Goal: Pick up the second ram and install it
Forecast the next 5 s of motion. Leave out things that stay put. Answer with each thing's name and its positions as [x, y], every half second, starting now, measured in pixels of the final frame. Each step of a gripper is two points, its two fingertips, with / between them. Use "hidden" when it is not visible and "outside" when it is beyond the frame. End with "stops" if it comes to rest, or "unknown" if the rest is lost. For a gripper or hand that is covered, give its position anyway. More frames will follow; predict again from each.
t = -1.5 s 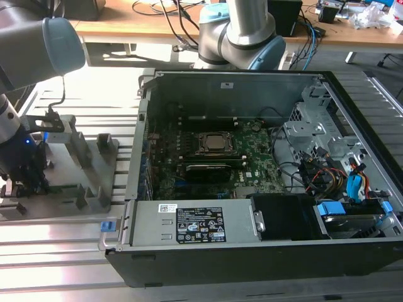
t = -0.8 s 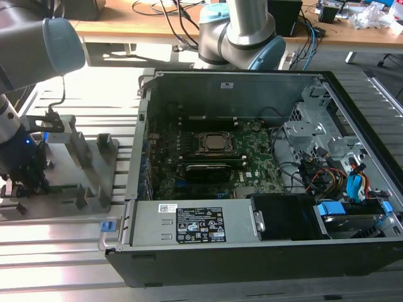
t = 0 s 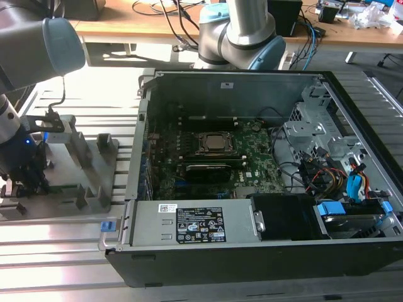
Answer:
green RAM stick: [45, 191] [42, 186] [39, 182] [36, 177] [32, 172] [28, 165] [24, 159] [19, 152] [14, 143] [10, 133] [8, 123]
gripper: [33, 197]/[33, 199] [32, 195]/[31, 197] [26, 189]/[25, 190] [22, 184]/[21, 186] [17, 178]/[16, 180] [12, 173]/[11, 175] [8, 168]/[7, 170] [0, 160]/outside outside outside outside

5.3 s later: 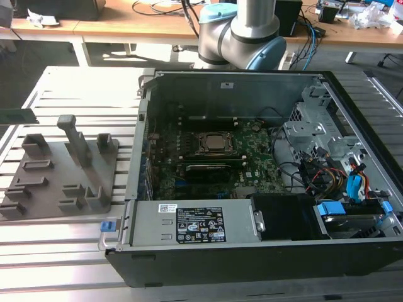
green RAM stick: [6, 117] [5, 105] [4, 94] [2, 80] [3, 74] [3, 73] [4, 81] [8, 89] [24, 94] [40, 98] [55, 103]
gripper: outside outside outside outside outside outside outside outside outside [6, 113]/[4, 115] [36, 113]/[35, 115]

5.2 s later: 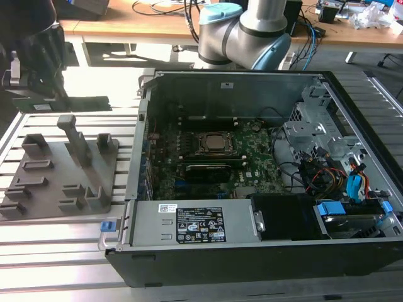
green RAM stick: [62, 104] [84, 104] [107, 104] [130, 104] [153, 104] [180, 104] [200, 104] [220, 104] [241, 104] [253, 103] [253, 101]
gripper: [47, 113]/[46, 115] [75, 113]/[74, 115] [102, 112]/[101, 114] [119, 112]/[119, 114] [141, 112]/[141, 114] [169, 112]/[169, 114] [188, 112]/[188, 114] [211, 112]/[211, 113] [227, 111]/[227, 113] [242, 111]/[243, 113] [239, 108]/[239, 110]

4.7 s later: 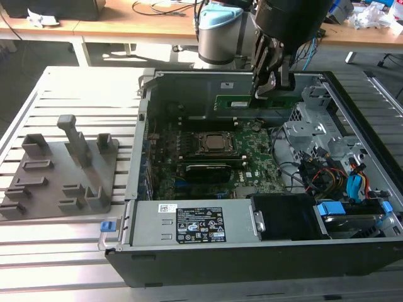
green RAM stick: [258, 103] [250, 101] [244, 100] [242, 103] [239, 105] [237, 108] [236, 111] [236, 112] [236, 113] [235, 113] [232, 114]
gripper: [241, 109]/[241, 111] [235, 108]/[236, 110] [229, 103]/[229, 105] [226, 100]/[226, 102] [225, 106]/[225, 108] [224, 113]/[224, 115] [223, 118]/[223, 119] [223, 119]/[223, 121] stops

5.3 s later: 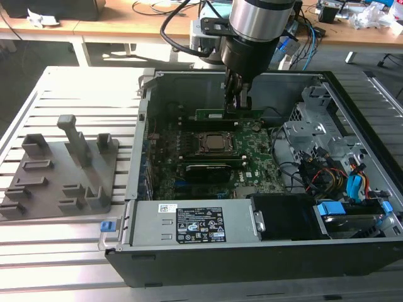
green RAM stick: [229, 115] [227, 118] [225, 120] [221, 122] [219, 127] [219, 132] [219, 135] [218, 139] [218, 143] [217, 146] [217, 148]
gripper: [217, 121]/[217, 122] [214, 122]/[214, 124] [211, 126]/[211, 127] [207, 129]/[207, 130] [206, 134]/[206, 136] [207, 138]/[207, 140] [206, 141]/[206, 142] [206, 144]/[206, 145] [206, 147]/[206, 149] [205, 150]/[205, 152] [204, 154]/[204, 156]

